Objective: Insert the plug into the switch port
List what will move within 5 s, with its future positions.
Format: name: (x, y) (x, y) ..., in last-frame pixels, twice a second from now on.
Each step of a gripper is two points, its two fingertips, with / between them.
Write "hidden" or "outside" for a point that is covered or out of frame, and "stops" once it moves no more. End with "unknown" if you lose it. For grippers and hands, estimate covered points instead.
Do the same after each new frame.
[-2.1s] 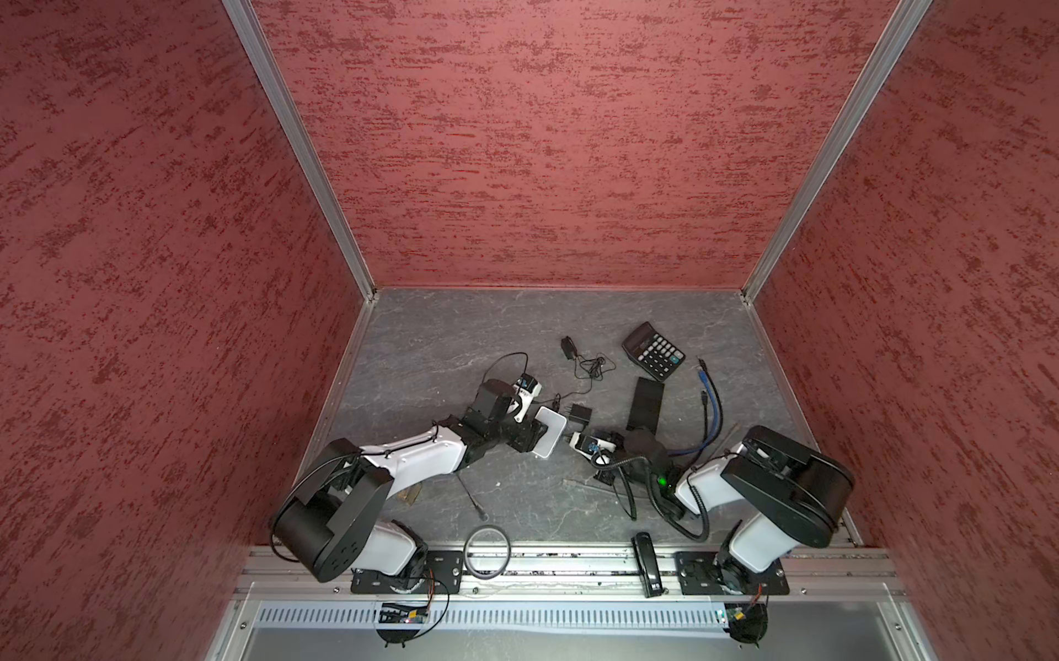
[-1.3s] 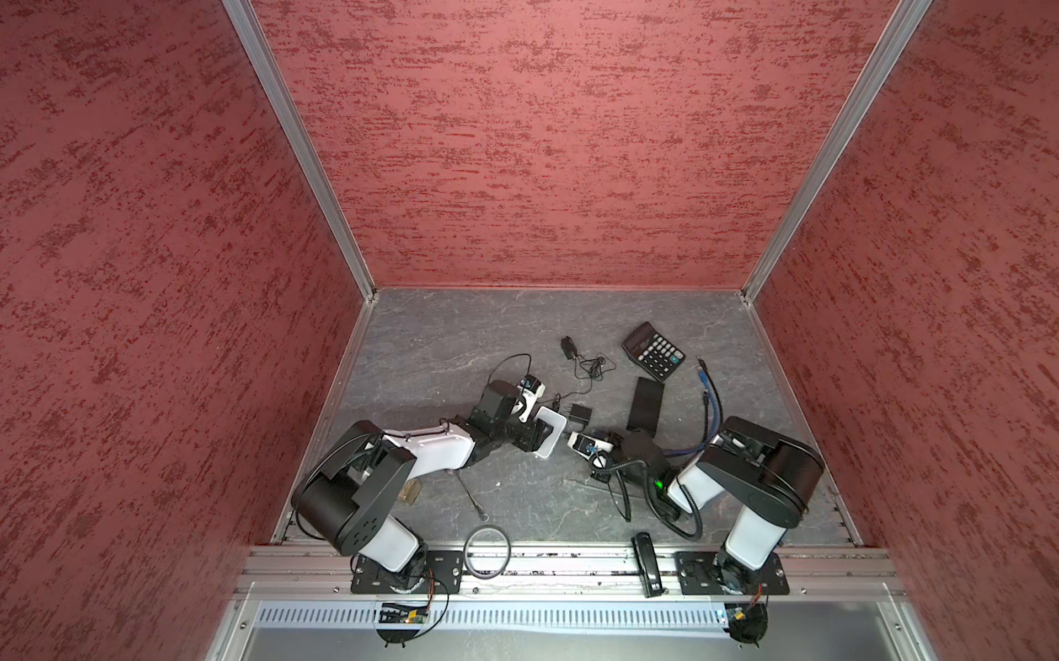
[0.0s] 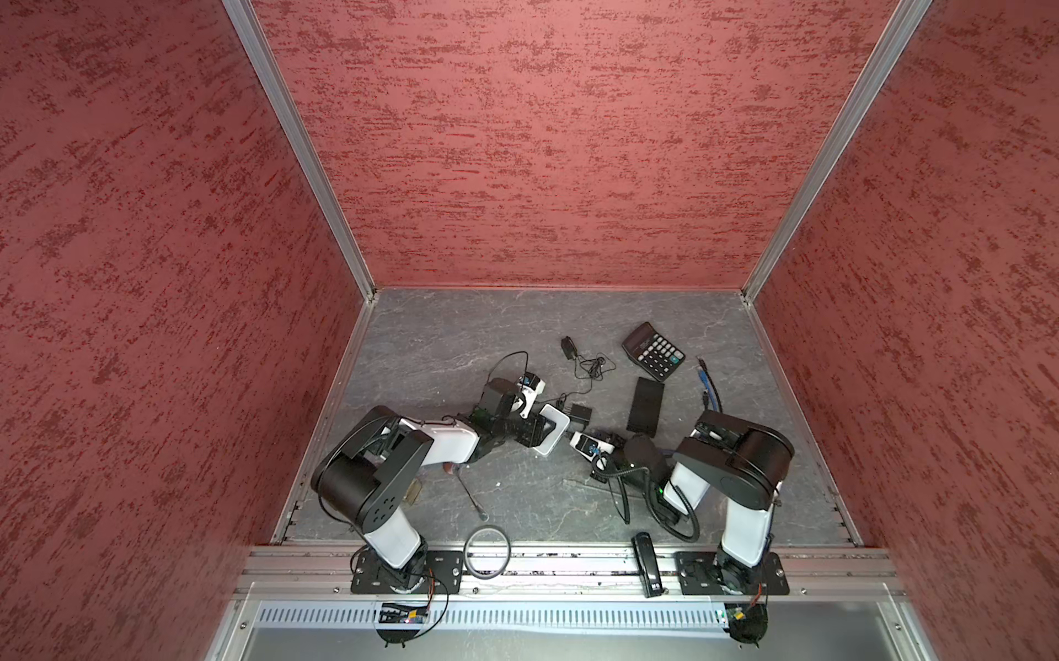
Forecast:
robot's left gripper: (540, 420)/(556, 428) (546, 420)/(560, 425) (548, 424)/(563, 429) (548, 421)/(563, 426) (553, 421)/(566, 430) (556, 418)/(570, 427) (548, 415)/(563, 423) (526, 420)/(554, 430) (521, 409)/(553, 419) (516, 413)/(548, 422) (513, 413)/(545, 424)
robot's right gripper: (573, 441)/(575, 437) (581, 439)/(583, 436) (583, 438)/(586, 435) (581, 440)/(583, 437) (580, 445)/(582, 441) (581, 443)/(583, 439) (575, 439)/(577, 435) (560, 428)/(562, 424) (557, 430)/(559, 427) (553, 428)/(560, 415) (560, 427)/(567, 414)

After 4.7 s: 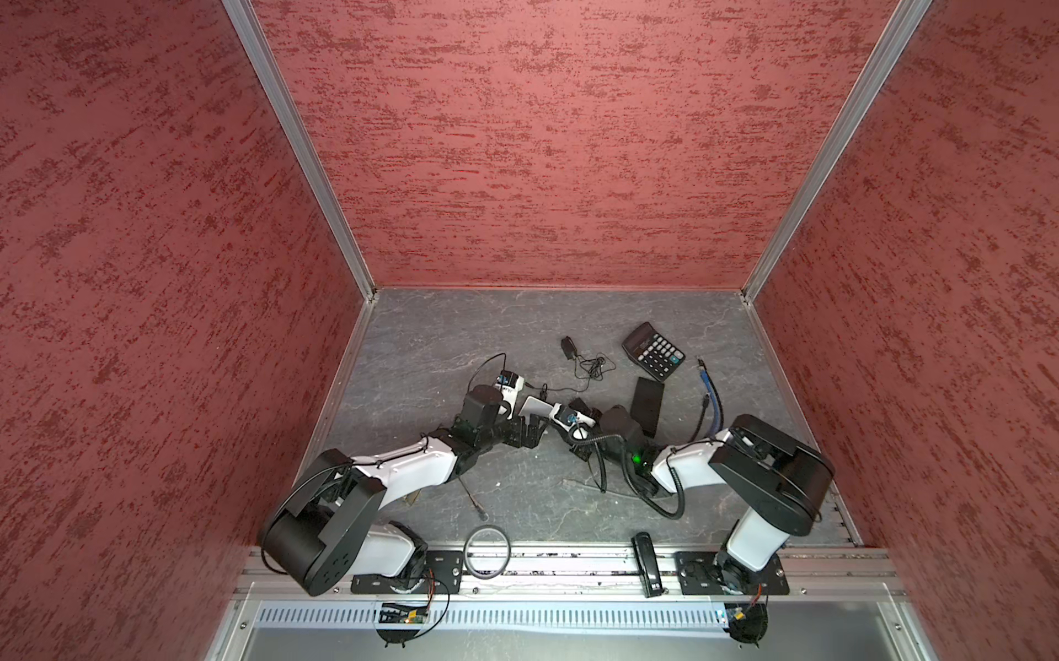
grey network cable with plug: (642, 492) (642, 492) (642, 492) (642, 492) (642, 492) (642, 492) (641, 492) (641, 491) (638, 488) (634, 481) (629, 474)
robot's left gripper: (514, 412)/(546, 421) (514, 414)/(546, 426) (512, 409)/(545, 422) (504, 411)/(538, 425) (500, 412)/(534, 425) (499, 411)/(533, 425) (497, 414)/(531, 427) (496, 417)/(530, 430) (496, 417)/(531, 430) (492, 416)/(527, 427) (490, 413)/(525, 419)
robot's right gripper: (554, 424)/(562, 411) (567, 434)/(574, 420) (580, 458)/(586, 445) (591, 480)/(593, 465) (589, 497)/(590, 482) (583, 493)/(584, 477) (580, 493)/(580, 477) (576, 491)/(576, 482) (576, 488)/(576, 483) (567, 457)/(569, 452) (563, 450)/(565, 446)

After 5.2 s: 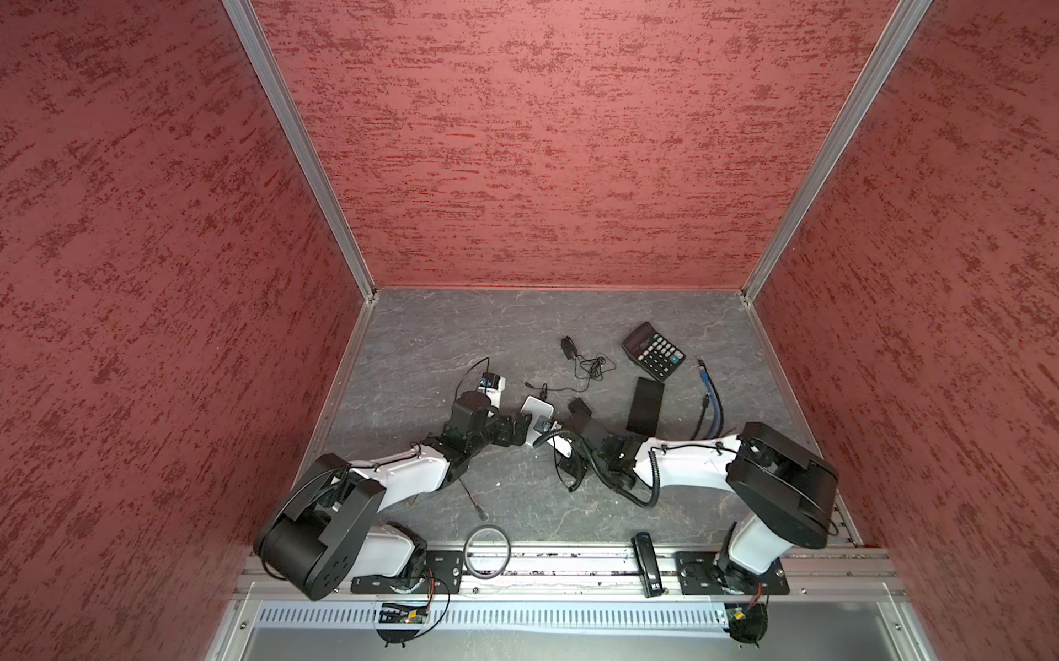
robot's left gripper: (495, 410)/(530, 416) (506, 410)/(537, 416) (512, 414)/(538, 418) (518, 418)/(539, 421) (518, 419)/(537, 421) (516, 418)/(536, 420) (519, 417)/(537, 420) (518, 417)/(536, 419) stops
robot's right gripper: (557, 447)/(559, 443) (553, 446)/(555, 442) (551, 447)/(554, 443) (549, 449)/(552, 444) (548, 450)/(550, 446) (546, 448)/(549, 444) (545, 447)/(547, 442) (543, 444)/(545, 440) (542, 443)/(544, 439) (538, 437)/(540, 433) (536, 435)/(538, 431)

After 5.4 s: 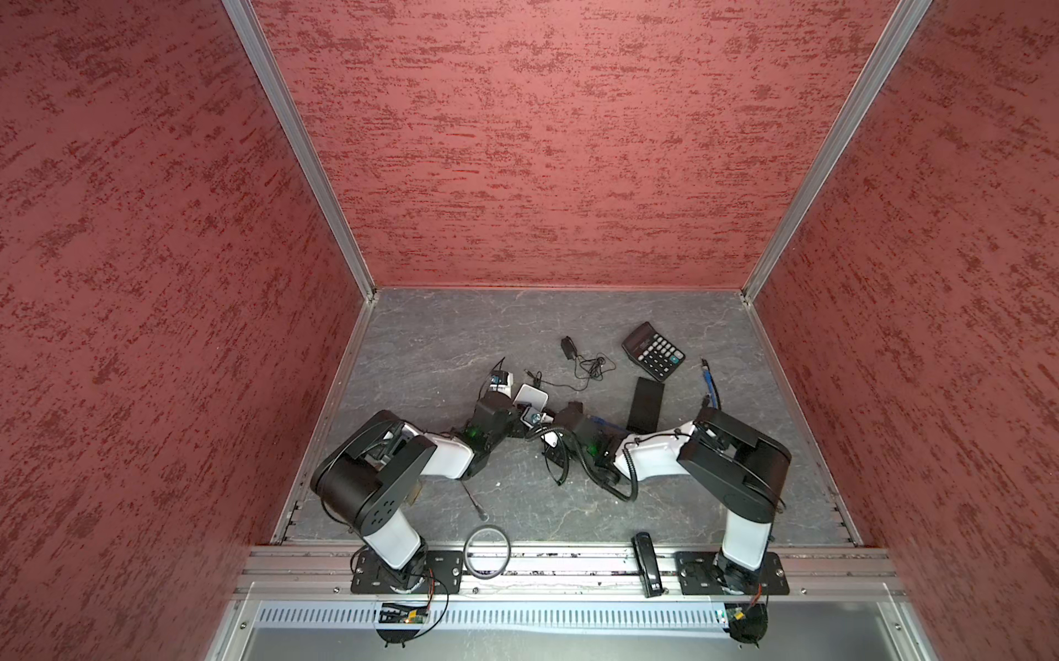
white network switch: (526, 408) (527, 413) (533, 422) (536, 429) (540, 430) hidden hidden hidden hidden hidden (490, 428)
black network cable with plug: (629, 440) (630, 442) (633, 447) (634, 453) (636, 460) (636, 461) (634, 461) (633, 463) (629, 464) (619, 455) (602, 441)
grey network cable with plug: (617, 459) (618, 464) (623, 470) (627, 477) (628, 479) (628, 479) (626, 479) (624, 478) (620, 473) (611, 459) (596, 445)
robot's left gripper: (517, 408)/(535, 410) (516, 411)/(535, 414) (518, 419)/(535, 422) (519, 424)/(537, 426) (518, 427)/(553, 439) (560, 429)/(584, 465) (583, 434)/(591, 474) (584, 443)/(589, 478) (585, 450)/(587, 470) (573, 449)/(574, 457) (541, 427)/(544, 432)
robot's right gripper: (536, 433)/(538, 429) (538, 440)/(540, 436) (533, 451)/(541, 437) (538, 426)/(554, 406) (586, 383)/(612, 373) (616, 389)/(642, 383) (620, 388)/(645, 382) (640, 382)/(667, 378) (644, 380)/(670, 376) (642, 381)/(668, 377) (637, 384)/(662, 380)

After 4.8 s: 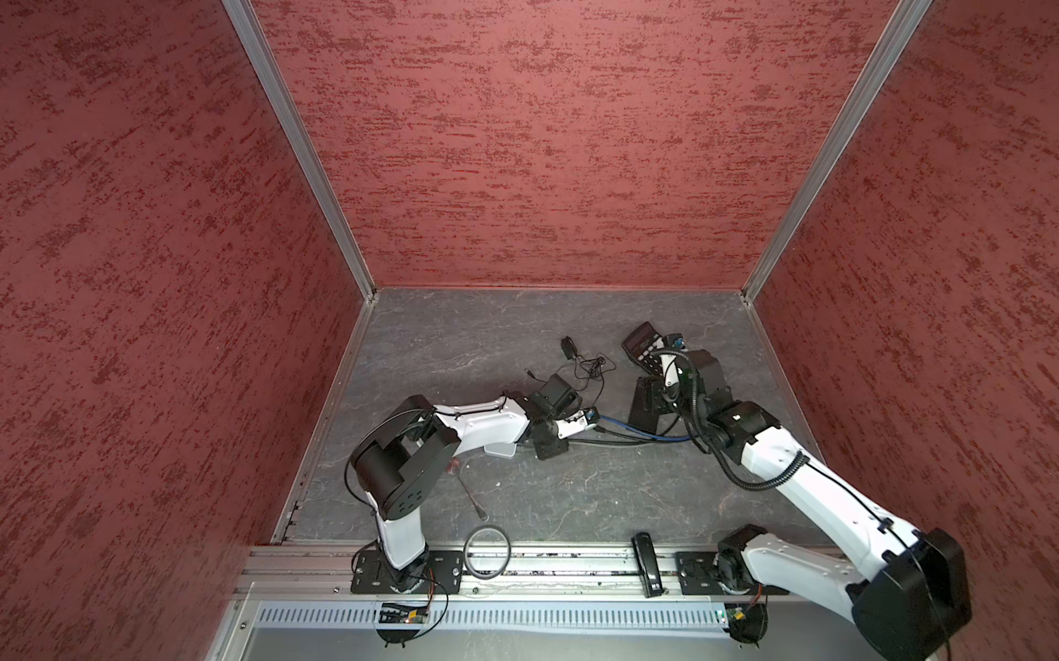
white network switch: (503, 438) (481, 414) (472, 401) (470, 397) stops
black network cable with plug: (609, 443) (595, 444) (589, 447) stops
grey network cable with plug: (602, 446) (589, 449) (582, 454) stops
robot's left gripper: (557, 437)/(559, 443) (517, 408)/(519, 413) (499, 391)/(503, 398) (499, 364)/(517, 384) (541, 382)/(569, 406) (560, 386)/(593, 406) (533, 393)/(569, 409) (510, 395)/(547, 408) (505, 398)/(542, 411) stops
robot's right gripper: (639, 383)/(665, 378) (633, 384)/(658, 379) (626, 381)/(650, 377) (617, 377)/(639, 374) (605, 373)/(626, 371) (633, 386)/(662, 388) (601, 389)/(624, 383) (563, 389)/(579, 375) (562, 392)/(570, 383) stops

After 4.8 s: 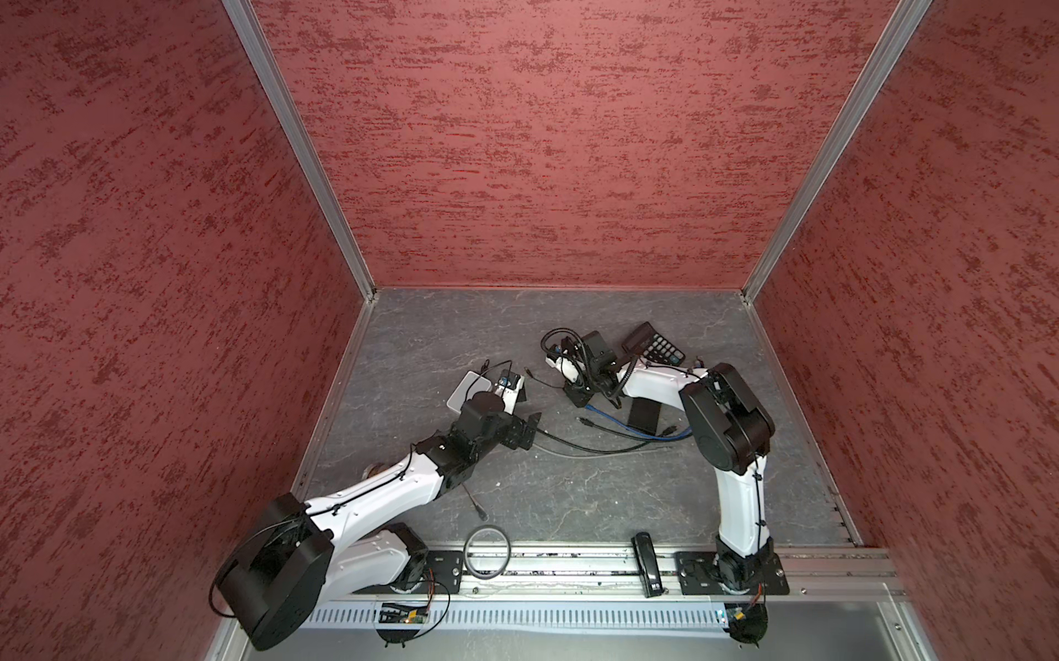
robot's left gripper: (502, 398)/(538, 415) (500, 397)/(537, 414) (499, 399)/(535, 417) (497, 397)/(533, 414) (495, 399)/(531, 417) (501, 383)/(535, 407) (502, 373)/(529, 406) (529, 384)/(538, 422) (546, 375)/(550, 404) (550, 394)/(550, 404) (560, 405)/(560, 408)
robot's right gripper: (568, 388)/(568, 387) (560, 389)/(566, 381) (552, 383)/(559, 372) (551, 389)/(557, 380) (554, 385)/(554, 385) (560, 392)/(560, 391) (571, 408)/(571, 407) (573, 412)/(573, 412) (575, 416)/(575, 415) (576, 417)/(576, 416) (576, 409)/(580, 403)

